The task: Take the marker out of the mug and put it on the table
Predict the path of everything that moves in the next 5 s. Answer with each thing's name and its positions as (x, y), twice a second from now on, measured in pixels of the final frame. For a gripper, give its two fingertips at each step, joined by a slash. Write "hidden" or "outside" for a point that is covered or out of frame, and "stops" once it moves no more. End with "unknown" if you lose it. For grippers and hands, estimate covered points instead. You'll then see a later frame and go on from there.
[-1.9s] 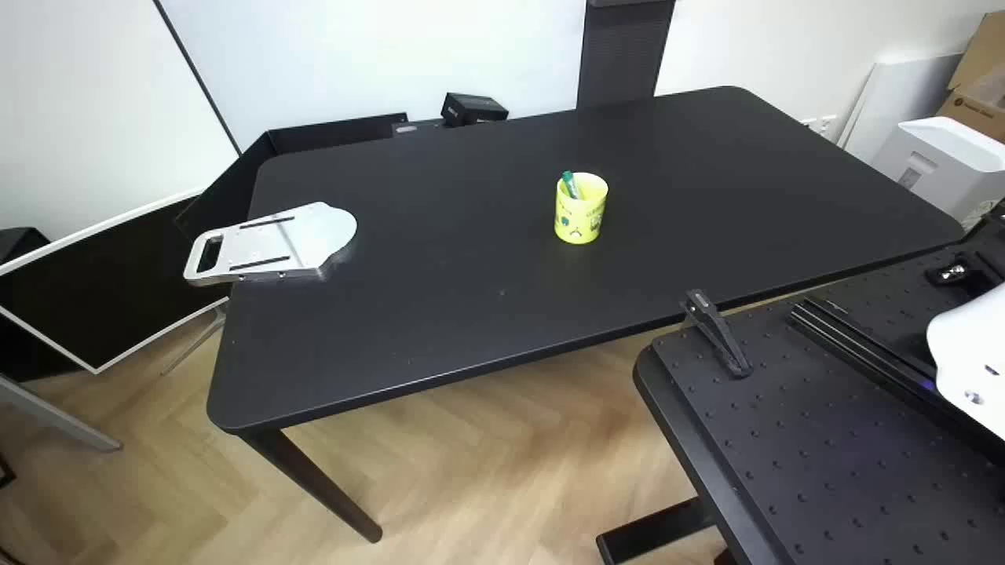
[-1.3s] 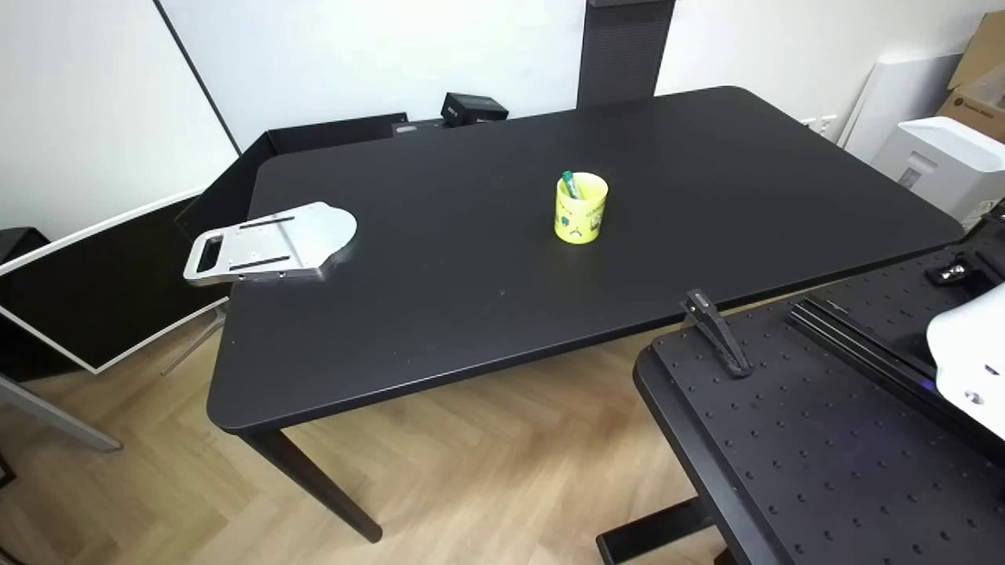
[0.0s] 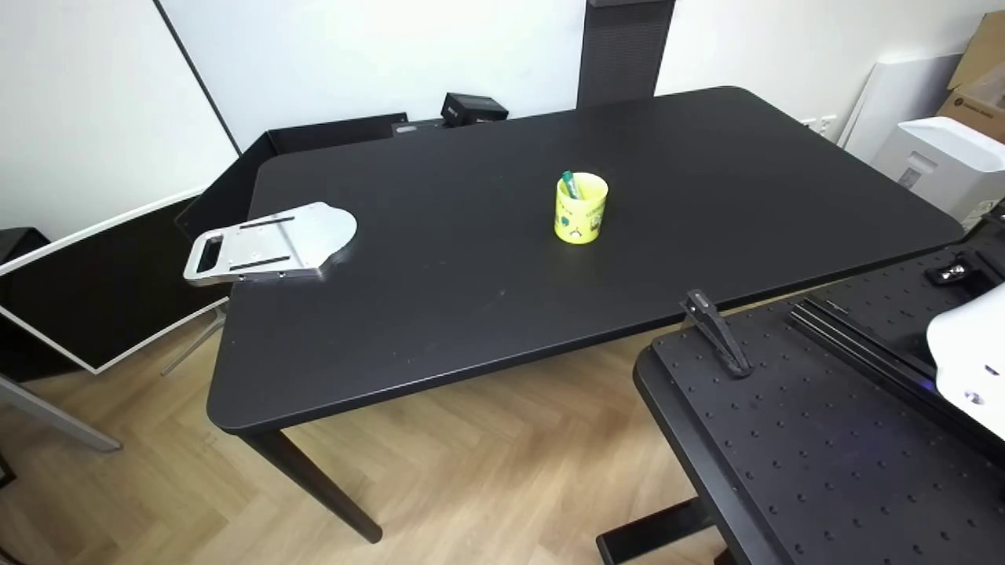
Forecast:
gripper: outside (786, 1)/(758, 7) (739, 42)/(714, 56) (735, 47)/(709, 62) (720, 57)/(694, 71) (668, 91)/(644, 104) (623, 123)/(601, 137) (614, 134)/(592, 149) (609, 131)/(586, 144) (584, 134)/(561, 146) (570, 158)/(548, 170)

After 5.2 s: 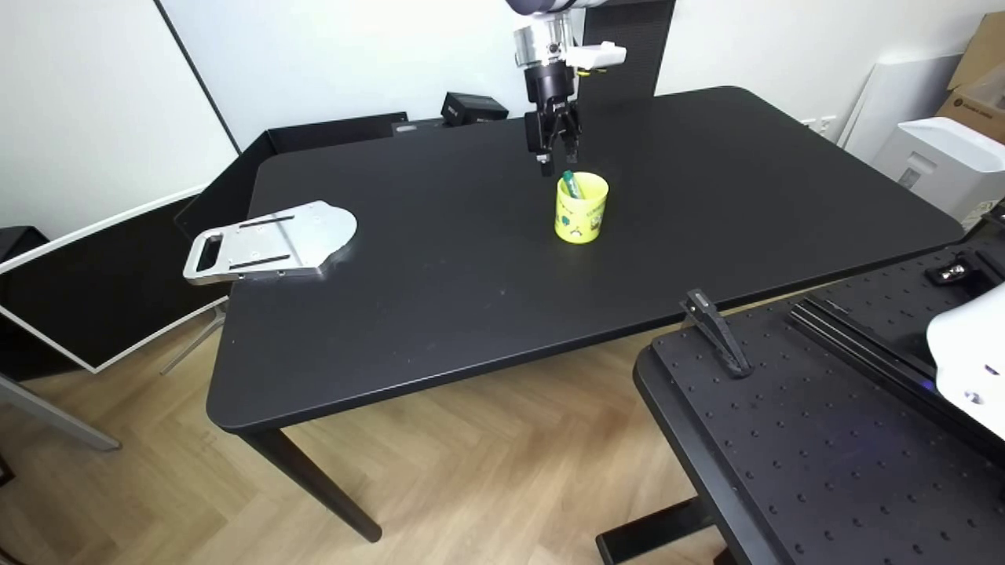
green marker: (578, 201) (580, 196) (582, 192) (587, 164) (592, 132) (601, 103) (656, 115) (690, 153) (693, 177) (693, 199) (690, 202)
gripper: (571, 163)/(549, 175) (569, 174)/(558, 180) (572, 167)/(568, 169) (581, 132)/(575, 134) (577, 91)/(571, 93) (595, 70)/(589, 71) (652, 84)/(645, 85) (687, 125)/(680, 125) (694, 153)/(688, 154) (695, 159)/(684, 160) (683, 138)/(661, 147)

